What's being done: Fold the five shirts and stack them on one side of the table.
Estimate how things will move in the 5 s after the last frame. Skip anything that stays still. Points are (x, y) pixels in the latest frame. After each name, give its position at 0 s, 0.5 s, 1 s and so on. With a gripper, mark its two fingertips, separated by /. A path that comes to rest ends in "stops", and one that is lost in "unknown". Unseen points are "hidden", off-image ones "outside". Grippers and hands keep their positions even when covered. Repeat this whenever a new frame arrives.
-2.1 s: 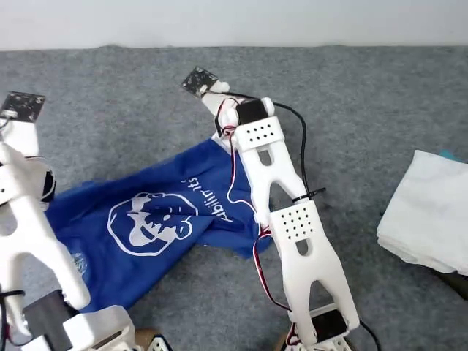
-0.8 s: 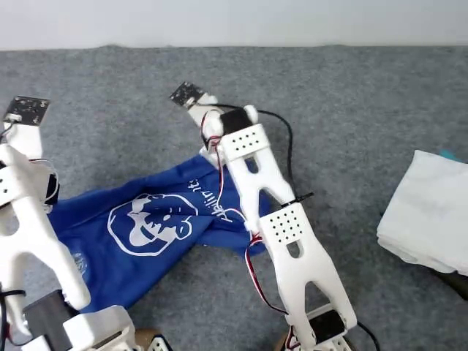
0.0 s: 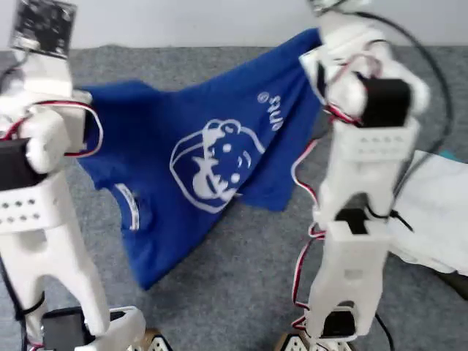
blue printed T-shirt: (194, 145) (191, 117) (199, 129) (198, 161) (204, 180) (209, 167) (211, 162) (213, 186) (214, 204) (218, 211) (217, 210)
left gripper: (82, 102)/(88, 102) (25, 54)/(31, 53) outside (33, 95)/(40, 93) (80, 98)/(86, 99) (115, 76)/(120, 79) (116, 75)/(121, 77) (123, 123)/(129, 125) (133, 162)/(138, 165) (132, 225)/(137, 227) (127, 218)/(137, 223)
right gripper: (314, 54)/(320, 51) (357, 41)/(364, 38) (413, 53)/(421, 51) (394, 75)/(402, 73) (342, 93)/(348, 90) (316, 83)/(321, 81) (304, 82)/(310, 80) (302, 121)/(307, 118) (314, 160)/(319, 157) (325, 176)/(330, 173) (313, 172)/(322, 166)

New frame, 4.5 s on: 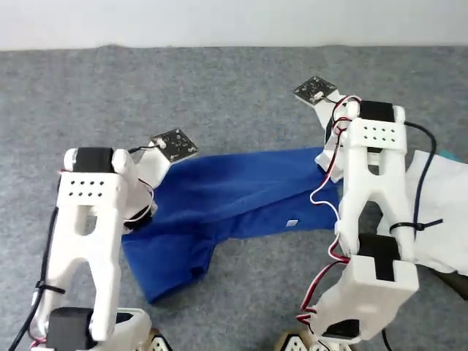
left gripper: (132, 225)/(137, 227) (127, 218)/(137, 223) (124, 214)/(137, 221) (125, 216)/(137, 223) (126, 221)/(138, 227) (127, 224)/(139, 231) (113, 220)/(127, 224) (94, 217)/(109, 220) outside outside outside
right gripper: (325, 176)/(330, 173) (313, 172)/(322, 166) (298, 180)/(308, 173) (292, 199)/(299, 194) (306, 207)/(313, 203) (323, 213)/(328, 210) (325, 217)/(330, 215) (306, 196)/(313, 191) (266, 199)/(274, 193) (217, 232)/(221, 226) (167, 265)/(169, 258)

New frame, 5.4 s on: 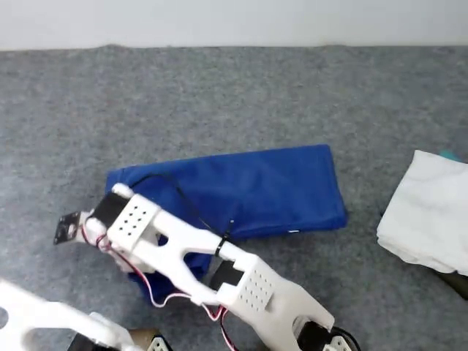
right gripper: (149, 268)/(150, 263) (151, 231)/(153, 227) (160, 220)/(161, 216) (175, 216)/(178, 207) (175, 258)/(177, 247) (172, 273)/(174, 263) (170, 277)/(171, 271) (166, 273)/(167, 269) (160, 255)/(160, 251) (158, 235)/(159, 230) (169, 220)/(171, 213)

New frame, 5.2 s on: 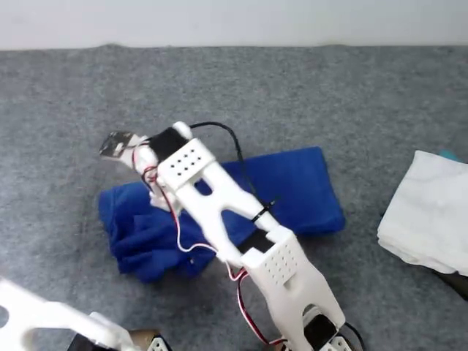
right gripper: (174, 215)/(177, 207) (176, 220)/(179, 212) (175, 235)/(178, 228) (171, 249)/(173, 244) (169, 240)/(171, 235) (169, 243)/(172, 238) (168, 254)/(170, 248) (169, 242)/(171, 238) (172, 227)/(174, 223) (173, 222)/(175, 218) (180, 223)/(182, 218)

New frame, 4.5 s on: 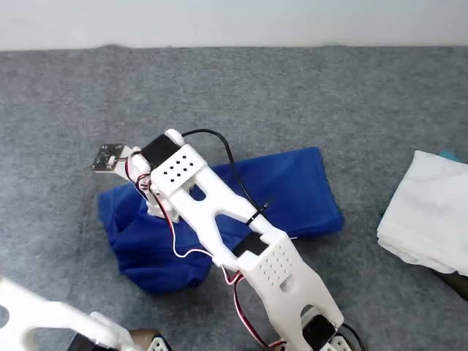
right gripper: (173, 222)/(175, 218) (180, 223)/(182, 218) (188, 223)/(190, 219) (206, 207)/(209, 203) (181, 221)/(184, 212) (175, 242)/(178, 234) (170, 263)/(172, 256) (165, 284)/(165, 279) (159, 244)/(161, 240) (163, 249)/(165, 242) (164, 266)/(166, 256)

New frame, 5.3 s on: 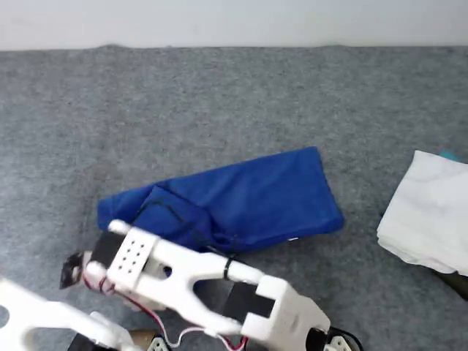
blue printed T-shirt: (216, 216) (216, 214) (219, 210) (221, 206) (222, 204) stops
right gripper: (159, 305)/(159, 294) (158, 290)/(158, 284) (158, 261)/(159, 257) (167, 243)/(169, 239) (170, 223)/(171, 219) (173, 212)/(175, 207) (182, 210)/(184, 206) (183, 200)/(185, 196) (154, 212)/(155, 208) (191, 192)/(193, 187) (148, 208)/(151, 203)

